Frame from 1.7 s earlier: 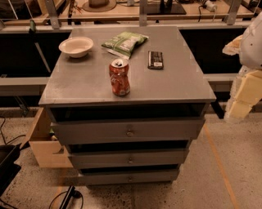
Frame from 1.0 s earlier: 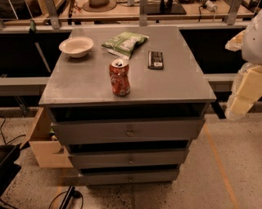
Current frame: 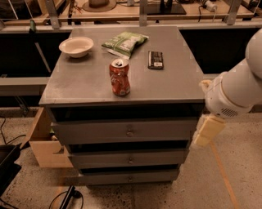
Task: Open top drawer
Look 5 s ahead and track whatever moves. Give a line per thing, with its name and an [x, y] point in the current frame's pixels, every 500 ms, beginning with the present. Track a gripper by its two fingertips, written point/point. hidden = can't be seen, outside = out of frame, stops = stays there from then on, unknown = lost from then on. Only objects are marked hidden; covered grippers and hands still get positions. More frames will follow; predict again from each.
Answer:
robot gripper with yellow fingers: [200, 84]/[195, 146] [185, 91]/[181, 148] [181, 93]/[176, 149] [182, 90]/[181, 149] [182, 104]/[186, 166] [179, 121]/[186, 185] [172, 127]/[176, 188] [165, 121]/[171, 179] [162, 118]/[168, 175] [161, 118]/[167, 173] [159, 116]/[165, 169]

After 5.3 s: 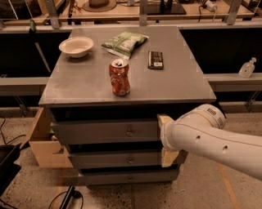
robot gripper with yellow fingers: [158, 116]/[164, 166] [157, 113]/[164, 163] [154, 115]/[163, 161] [153, 116]/[162, 158] [153, 118]/[161, 153] [153, 119]/[161, 149] stops

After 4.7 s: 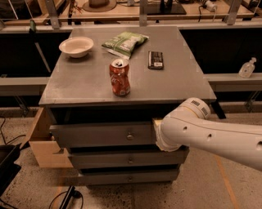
robot gripper with yellow fingers: [154, 119]/[161, 147] [154, 119]/[161, 147] [154, 120]/[161, 150] [154, 120]/[161, 155] [154, 120]/[163, 158] [154, 121]/[161, 153] [155, 122]/[160, 147] [155, 123]/[160, 143] [155, 124]/[159, 142] stops

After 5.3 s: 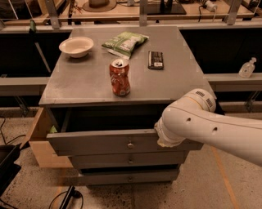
gray top drawer: [129, 135] [129, 135] [129, 135] [129, 137] [129, 141] [130, 144] stops
robot gripper with yellow fingers: [156, 126]/[160, 144] [157, 124]/[164, 156] [156, 122]/[165, 158] [161, 131]/[166, 151] [165, 141]/[170, 155] [168, 147]/[174, 161] [172, 151]/[177, 162] [176, 147]/[179, 156] [186, 138]/[190, 149] [194, 129]/[198, 141] [191, 122]/[192, 129]

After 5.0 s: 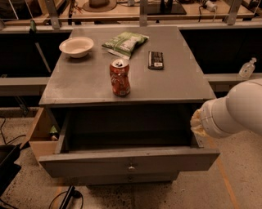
gray top drawer: [129, 144] [129, 144] [129, 144] [129, 145] [129, 147] [130, 151] [130, 160] [130, 160] [130, 160] [130, 161] [131, 163]
robot gripper with yellow fingers: [191, 122]/[192, 129] [182, 119]/[183, 126] [176, 121]/[176, 127] [169, 129]/[171, 136] [162, 147]/[166, 156] [165, 155]/[169, 164] [171, 169]/[174, 180] [167, 166]/[171, 176] [161, 165]/[165, 175] [162, 175]/[165, 185] [163, 179]/[165, 189]

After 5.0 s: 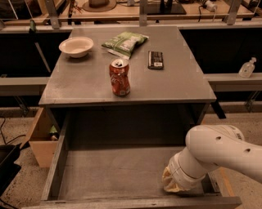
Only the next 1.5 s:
robot gripper with yellow fingers: [163, 179]/[165, 189] [163, 179]/[165, 189] [159, 168]/[174, 199] [155, 156]/[182, 207]

